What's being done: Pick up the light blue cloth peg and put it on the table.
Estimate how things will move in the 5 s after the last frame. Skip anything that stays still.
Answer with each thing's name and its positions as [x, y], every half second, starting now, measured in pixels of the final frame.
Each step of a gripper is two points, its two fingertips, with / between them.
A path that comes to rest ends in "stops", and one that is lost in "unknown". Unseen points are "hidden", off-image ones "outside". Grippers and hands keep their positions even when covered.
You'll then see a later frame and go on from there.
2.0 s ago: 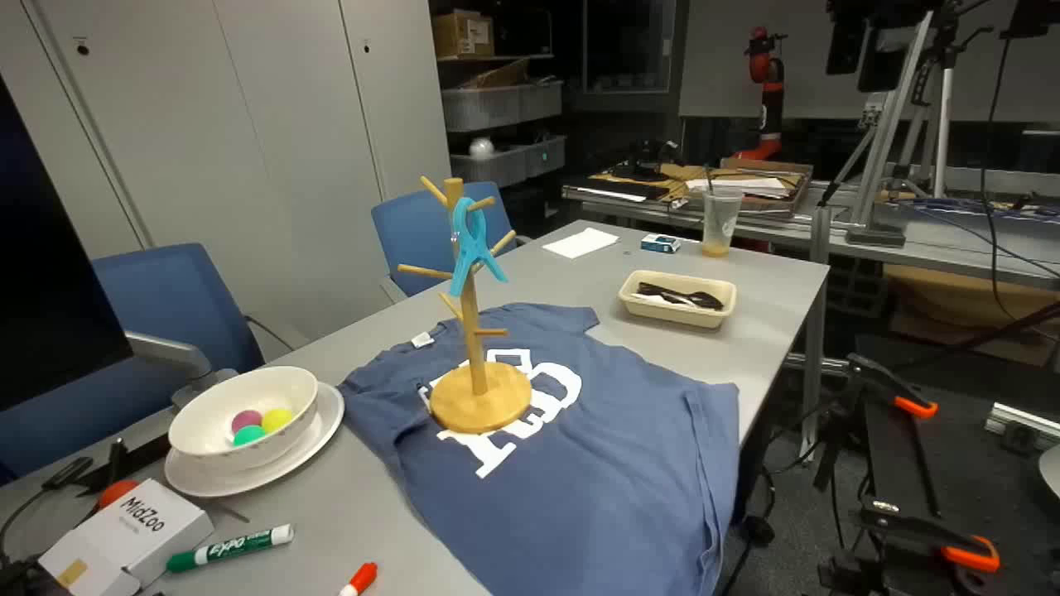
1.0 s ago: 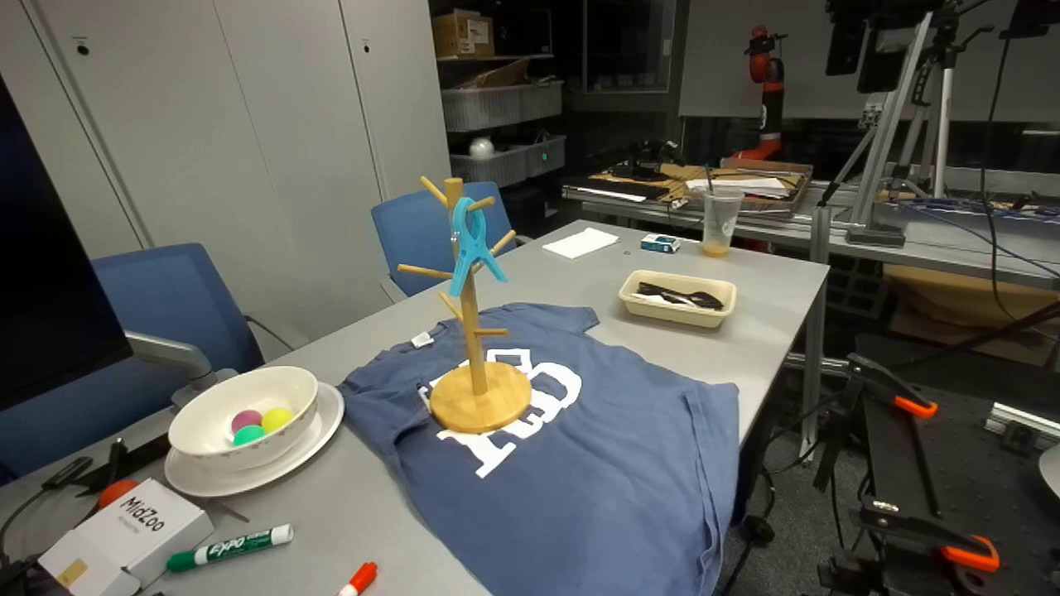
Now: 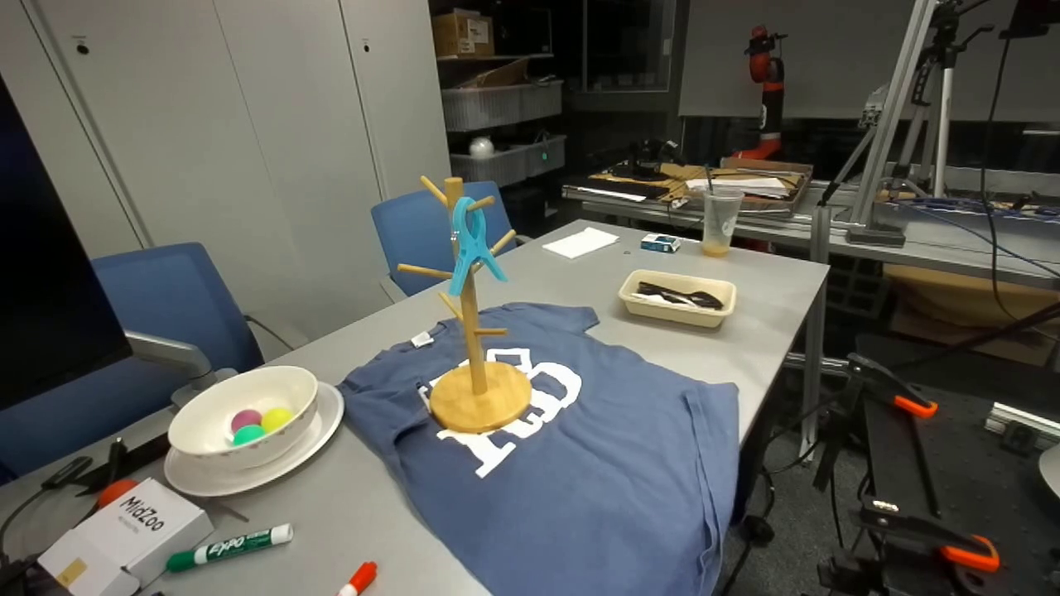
gripper: outside outside outside [667, 100]/[645, 126] [621, 158]/[588, 192] [621, 159]/[588, 194] [628, 193]/[591, 229] [606, 257]/[561, 296] [559, 264]/[505, 295] stops

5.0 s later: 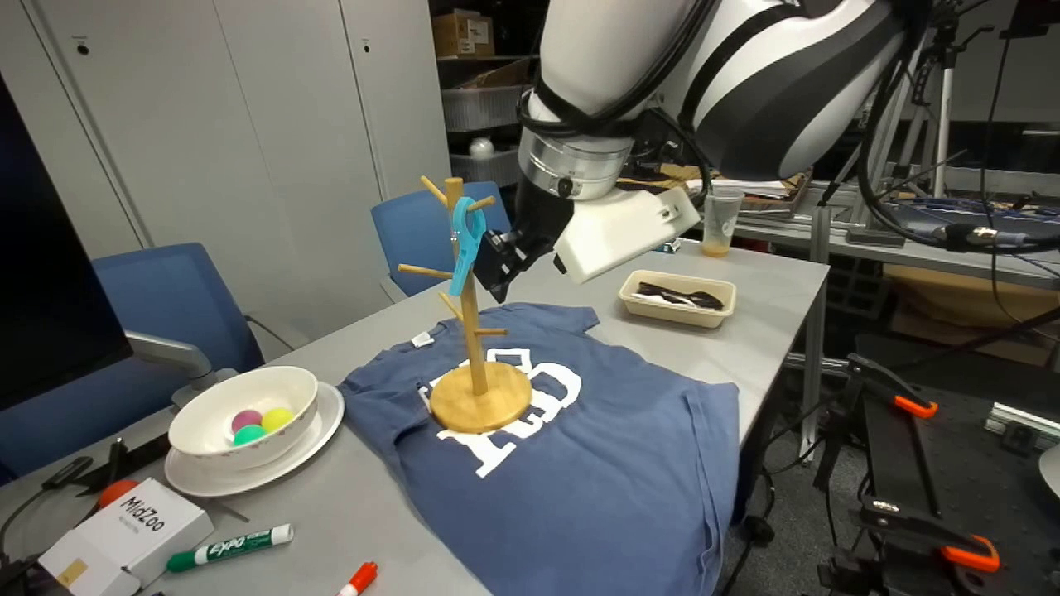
light blue cloth peg: [474, 247] [474, 247] [474, 247] [471, 245] [468, 246] [466, 247] [475, 238] [485, 231] [495, 226] [506, 219] [531, 210]
gripper: [557, 267]/[500, 294] [536, 263]/[476, 286] [516, 247]/[457, 270] [507, 242]/[451, 264] [490, 250]/[454, 265] [487, 252]/[451, 267] [497, 244]/[459, 259] [506, 233]/[468, 247] [508, 232]/[468, 246] [524, 232]/[483, 245] [543, 226]/[500, 238]

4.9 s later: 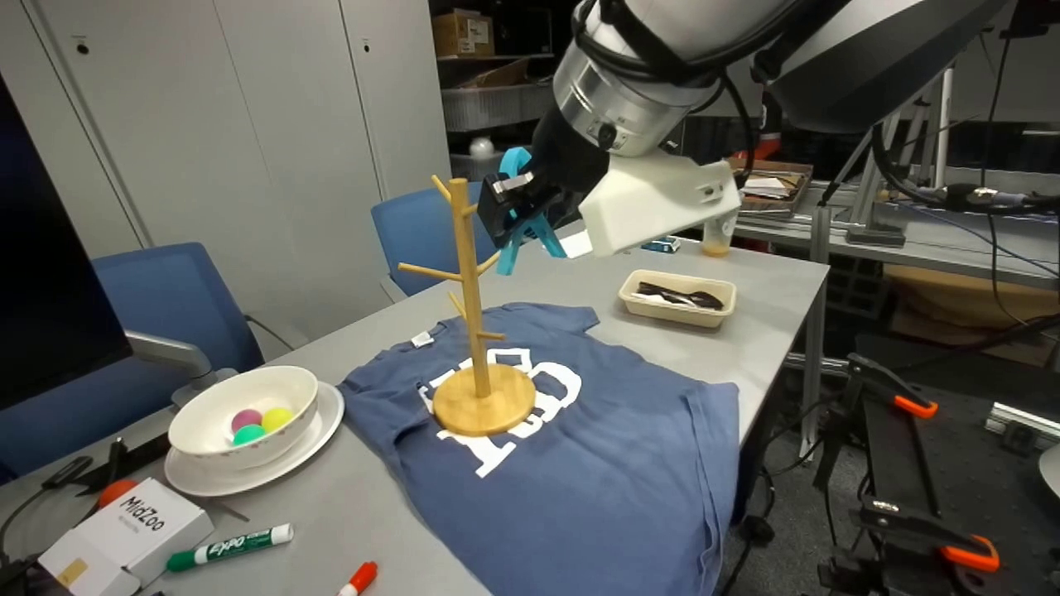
light blue cloth peg: [523, 210] [551, 209] [597, 224] [643, 240] [657, 268] [662, 296] [658, 310] [638, 342] [623, 376] [619, 392] [619, 394]
gripper: [540, 226]/[497, 239] [564, 226]/[522, 239] [605, 218]/[566, 231] [658, 242]/[623, 257] [682, 286]/[648, 303] [677, 300]/[644, 316] [675, 313]/[642, 328] [655, 350]/[621, 361] [640, 371]/[606, 381] [642, 355]/[588, 370] [644, 313]/[590, 329]

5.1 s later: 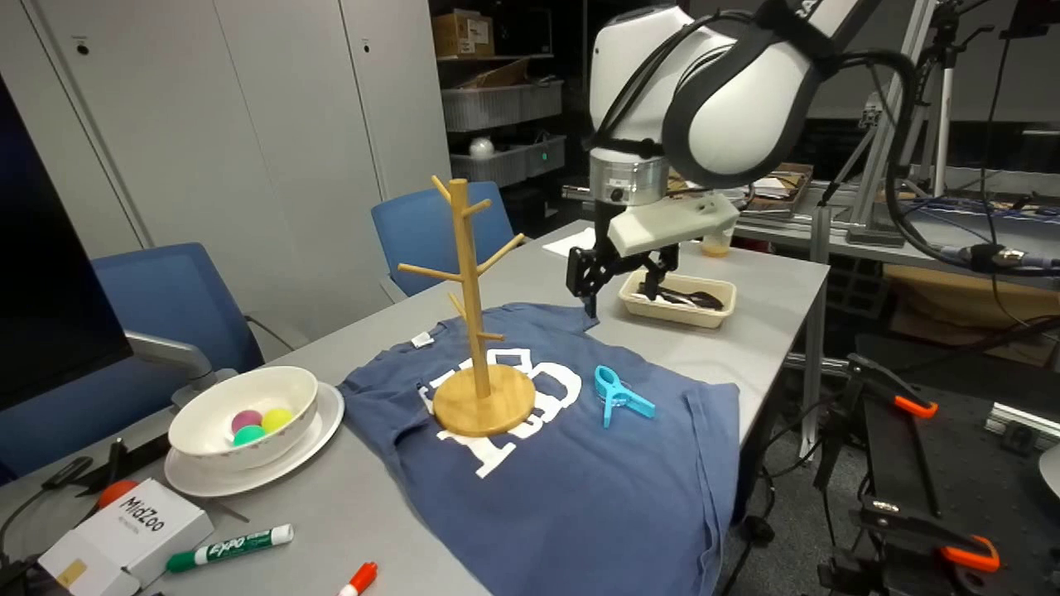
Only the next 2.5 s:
gripper: [648, 295]/[594, 311] [662, 231]/[604, 245] [680, 194]/[619, 205] stops

